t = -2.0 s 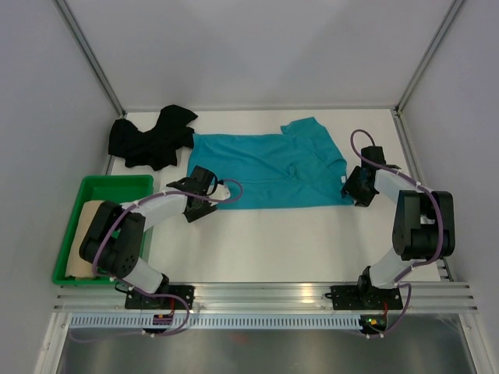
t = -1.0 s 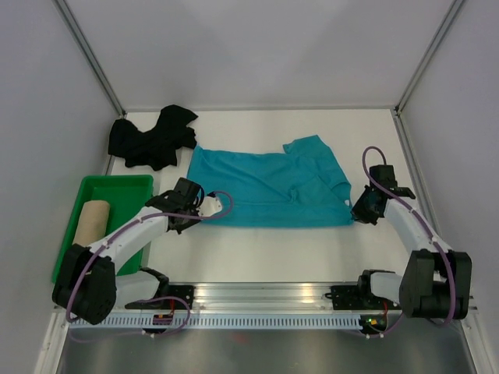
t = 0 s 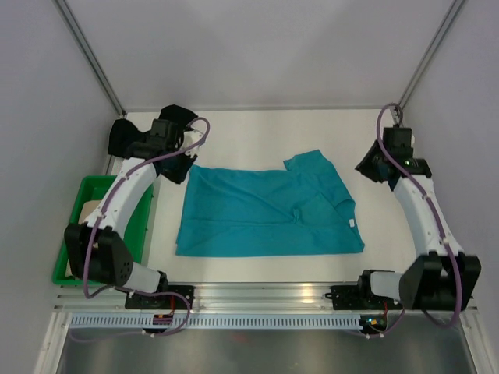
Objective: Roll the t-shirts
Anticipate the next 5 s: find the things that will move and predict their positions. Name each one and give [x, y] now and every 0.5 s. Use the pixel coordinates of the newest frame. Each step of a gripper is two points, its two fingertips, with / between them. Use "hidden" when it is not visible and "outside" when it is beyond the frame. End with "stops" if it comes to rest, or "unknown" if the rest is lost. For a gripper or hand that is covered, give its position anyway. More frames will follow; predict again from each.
teal t-shirt: [274, 210] [274, 210] [274, 210] [272, 211] [271, 217] [270, 222] [270, 225] stops
robot's left gripper: [179, 176]/[184, 179] [185, 167]/[198, 171] [189, 170]/[200, 173] [195, 172]/[195, 172] [191, 180]/[191, 180] [187, 194]/[187, 194] [185, 198]/[185, 198] [179, 214]/[188, 221] [177, 196]/[187, 204] [184, 213]/[194, 218] [190, 213]/[190, 213]
robot's right gripper: [357, 169]/[361, 172] [321, 151]/[331, 155] [316, 153]/[324, 155] [316, 161]/[316, 161] [331, 169]/[331, 169] [340, 198]/[340, 198] [343, 204]/[343, 204] [337, 222]/[347, 226] [316, 178]/[331, 181] [300, 199]/[311, 200] [307, 209]/[307, 209]

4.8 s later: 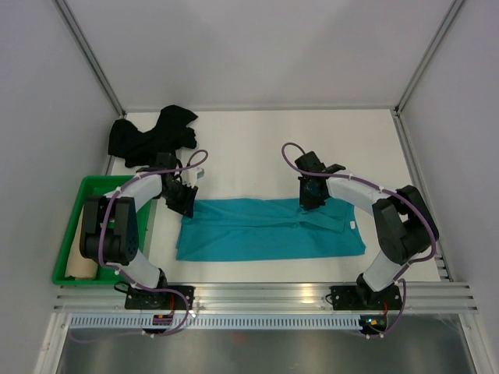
teal t-shirt: [271, 229] [270, 229] [270, 230] [269, 233] [268, 235] [268, 235] [268, 235] [269, 231] [271, 224] [272, 222] [270, 212]
robot's left gripper: [189, 214]/[192, 216] [189, 213]/[189, 213] [187, 227]/[187, 227] [185, 228]/[185, 228] [184, 227]/[184, 227] [184, 227]/[184, 227] [173, 206]/[182, 216] [184, 217]/[189, 223] [185, 215]/[192, 222] [185, 195]/[193, 203] [180, 196]/[189, 203]
robot's right gripper: [306, 208]/[306, 208] [308, 208]/[308, 208] [312, 225]/[312, 225] [307, 235]/[315, 236] [314, 223]/[314, 223] [316, 245]/[316, 245] [314, 213]/[314, 213] [338, 210]/[338, 210] [340, 189]/[340, 189] [344, 230]/[344, 230] [335, 175]/[335, 175]

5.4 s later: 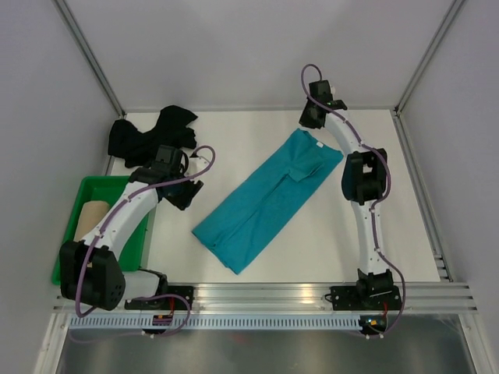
teal t-shirt: [268, 200] [268, 200] [268, 196] [272, 184] [270, 185] [270, 185] [270, 185] [270, 185] [271, 186] [270, 186] [270, 182]
robot's left gripper: [180, 196]/[190, 204] [185, 209]/[193, 216] [184, 211]/[193, 219] [189, 212]/[197, 220] [198, 210]/[206, 220] [207, 213]/[207, 231] [225, 236]/[216, 255] [238, 235]/[231, 248] [242, 240]/[239, 244] [246, 242]/[246, 242] [242, 234]/[242, 234]
robot's right gripper: [305, 124]/[305, 124] [341, 149]/[347, 152] [333, 152]/[333, 152] [299, 123]/[300, 124] [342, 107]/[349, 111] [307, 186]/[316, 183] [292, 248]/[293, 235] [298, 258]/[297, 249] [295, 254]/[295, 252] [298, 252]/[298, 252] [299, 241]/[299, 241]

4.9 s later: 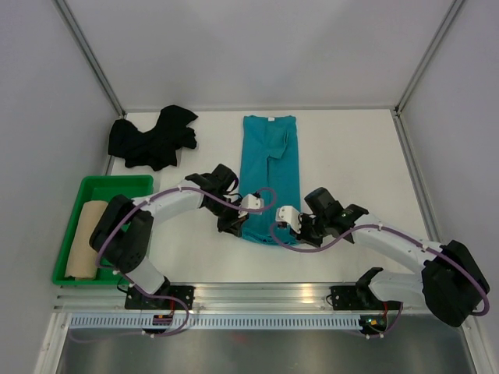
robot's left gripper: [241, 235]/[241, 235] [240, 226]/[240, 226] [238, 223]/[238, 223] [238, 222]/[238, 222] [238, 222]/[238, 222] [235, 220]/[235, 220] [232, 221]/[232, 221] [232, 216]/[232, 216] [231, 216]/[231, 216] [228, 212]/[235, 218] [229, 214]/[230, 214]
robot's right gripper: [298, 242]/[298, 242] [299, 226]/[299, 226] [298, 212]/[305, 207] [295, 233]/[304, 230] [286, 225]/[290, 223] [282, 220]/[290, 217] [289, 219]/[297, 216] [287, 232]/[294, 229] [279, 229]/[286, 226] [277, 220]/[277, 220] [281, 221]/[282, 221]

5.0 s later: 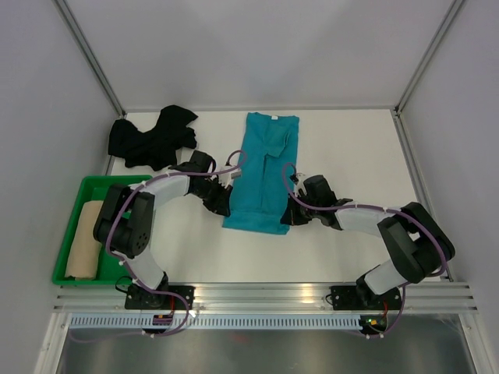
teal t-shirt: [264, 175] [264, 175] [264, 175] [264, 175] [269, 179] [271, 182] stops
robot's left gripper: [229, 214]/[230, 215] [230, 215]/[230, 215] [230, 215]/[230, 215] [230, 216]/[230, 216] [231, 216]/[231, 216] [234, 219]/[236, 221] [231, 191]/[235, 197] [237, 225]/[237, 239] [235, 233]/[235, 234] [232, 231]/[232, 231] [231, 234]/[231, 234]
robot's right gripper: [281, 221]/[281, 221] [289, 214]/[295, 214] [284, 230]/[289, 230] [282, 229]/[283, 229] [287, 237]/[287, 237] [294, 240]/[295, 240] [296, 220]/[301, 219] [288, 211]/[293, 207] [289, 213]/[293, 208] [285, 232]/[288, 224] [285, 252]/[286, 241]

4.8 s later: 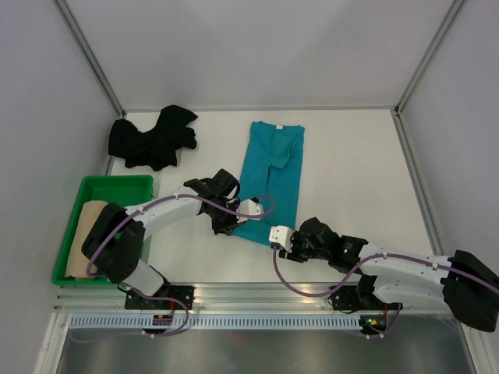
robot's left gripper: [231, 234]/[231, 234] [231, 235]/[231, 235] [231, 235]/[231, 235] [226, 250]/[226, 250] [227, 231]/[228, 240] [230, 226]/[233, 246] [235, 235]/[235, 235] [235, 228]/[235, 228] [236, 227]/[236, 227] [237, 226]/[237, 226] [240, 219]/[240, 219]
robot's right gripper: [283, 251]/[285, 241] [282, 248]/[284, 238] [280, 246]/[281, 242] [283, 254]/[283, 254] [287, 239]/[287, 239] [287, 235]/[287, 235] [286, 229]/[288, 225] [284, 228]/[290, 222] [286, 229]/[293, 224] [291, 231]/[291, 231] [296, 227]/[297, 227]

